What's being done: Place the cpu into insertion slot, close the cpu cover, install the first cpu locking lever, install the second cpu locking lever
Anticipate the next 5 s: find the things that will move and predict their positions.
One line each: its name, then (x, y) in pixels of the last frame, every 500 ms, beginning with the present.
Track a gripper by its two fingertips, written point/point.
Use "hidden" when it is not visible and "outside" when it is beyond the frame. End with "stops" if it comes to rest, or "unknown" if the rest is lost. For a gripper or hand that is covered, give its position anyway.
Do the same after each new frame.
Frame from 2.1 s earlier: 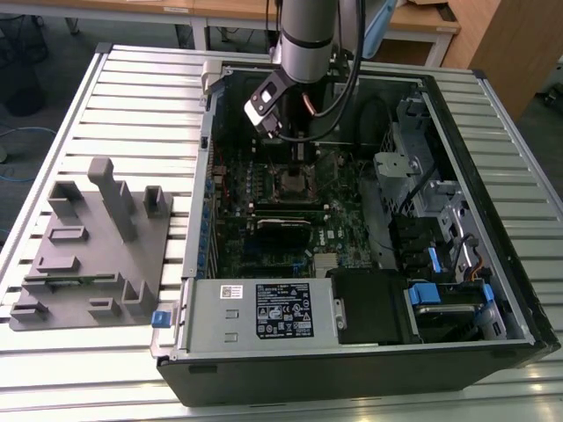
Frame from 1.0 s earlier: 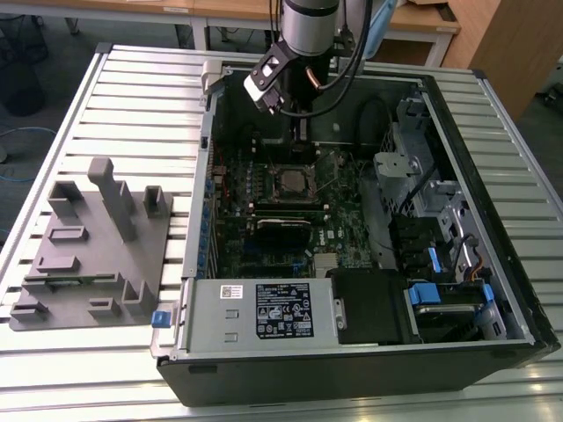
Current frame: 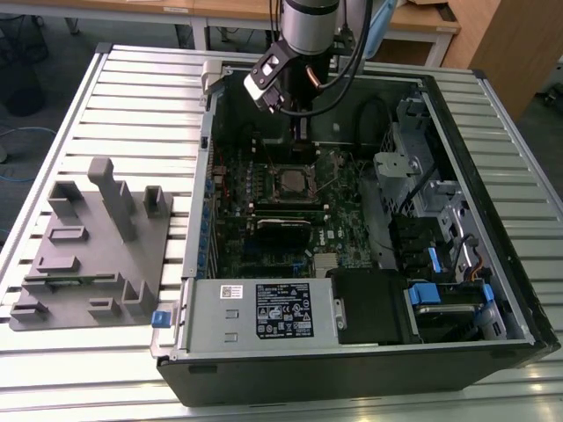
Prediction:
black robot gripper: (294, 157)/(299, 157) (294, 156)/(299, 156) (294, 156)/(299, 156) (294, 155)/(299, 155) (294, 154)/(299, 154) (296, 154)/(302, 154) (301, 154)/(306, 154) (306, 154)/(312, 154) (313, 155)/(318, 155) (321, 156)/(326, 156) (329, 156)/(334, 156)

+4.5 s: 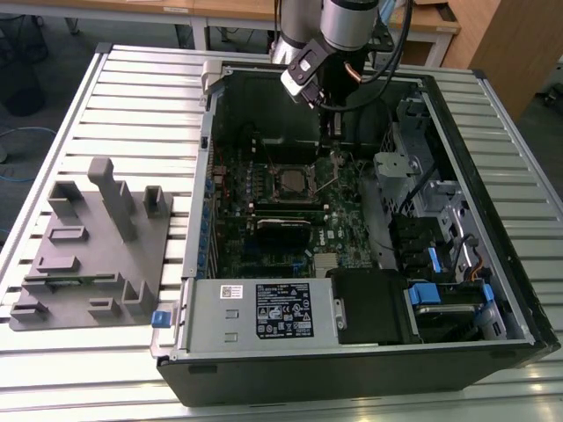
black robot gripper: (321, 156)/(326, 156) (329, 156)/(334, 156) (335, 157)/(341, 157) (340, 157)/(345, 157) (345, 158)/(350, 158) (346, 159)/(351, 159) (346, 160)/(351, 160) (346, 162)/(351, 162) (346, 165)/(351, 165) stops

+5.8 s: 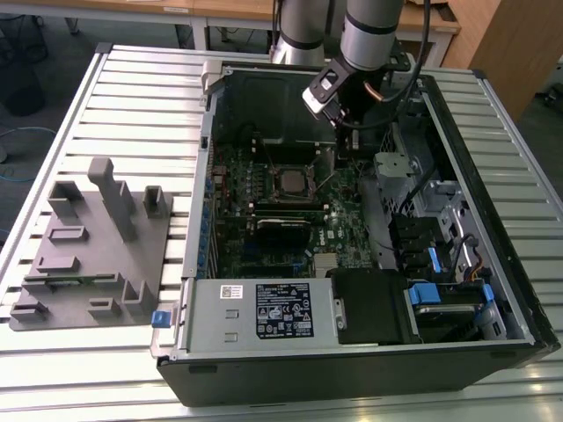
metal CPU locking lever: (323, 183) (319, 180) (316, 180) (313, 179) (311, 179) (311, 179) (310, 179) (309, 180) (306, 180) stops
black robot gripper: (338, 167)/(343, 167) (330, 167)/(335, 167) (322, 167)/(328, 167) (317, 167)/(322, 167) (313, 167)/(318, 167) (312, 167)/(318, 167) (312, 167)/(317, 167) (308, 167)/(314, 167) (301, 169)/(306, 169) (297, 169)/(303, 169) (295, 170)/(301, 170)

